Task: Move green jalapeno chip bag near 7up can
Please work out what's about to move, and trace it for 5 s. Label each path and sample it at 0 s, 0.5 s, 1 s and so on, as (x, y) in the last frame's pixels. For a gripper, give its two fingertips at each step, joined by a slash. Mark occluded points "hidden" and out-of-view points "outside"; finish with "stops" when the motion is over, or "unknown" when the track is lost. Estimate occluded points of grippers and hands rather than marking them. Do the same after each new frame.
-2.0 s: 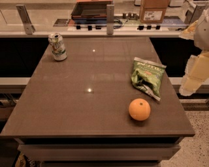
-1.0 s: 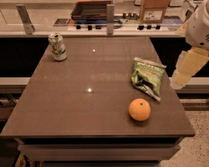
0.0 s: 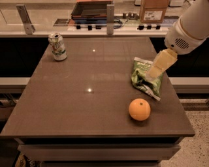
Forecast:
green jalapeno chip bag: (148, 77) (148, 77) (148, 77) (148, 77) (148, 77) (148, 77) (147, 77) (147, 76) (147, 75) (147, 75) (145, 74)
robot gripper: (149, 79)/(166, 40) (142, 82)/(163, 48) (137, 85)/(161, 55) (132, 89)/(159, 60) (131, 90)/(158, 63) (131, 90)/(159, 64) (135, 87)/(155, 68) (139, 84)/(151, 71) (142, 80)/(147, 75) (142, 80)/(147, 75) (141, 78)/(146, 73)

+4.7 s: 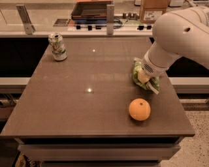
green jalapeno chip bag: (147, 75) (143, 73) (136, 65) (126, 55) (116, 50) (107, 48) (98, 46) (91, 46) (84, 49) (82, 53) (82, 54)
robot gripper: (142, 80)/(147, 75) (141, 77)/(145, 72) (135, 67)/(139, 63) (127, 55)/(131, 51) (118, 50)/(122, 45) (109, 47)/(113, 43) (101, 45)/(104, 41) (93, 46)/(97, 42) (85, 49)/(88, 46) (82, 53)/(86, 50) (82, 54)/(86, 51)

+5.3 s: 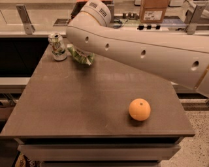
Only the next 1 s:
green jalapeno chip bag: (82, 54) (81, 57) (79, 61)
7up can: (58, 47) (57, 47) (53, 47)
robot gripper: (82, 54)/(86, 51) (79, 59)/(88, 49) (74, 69)/(92, 44)

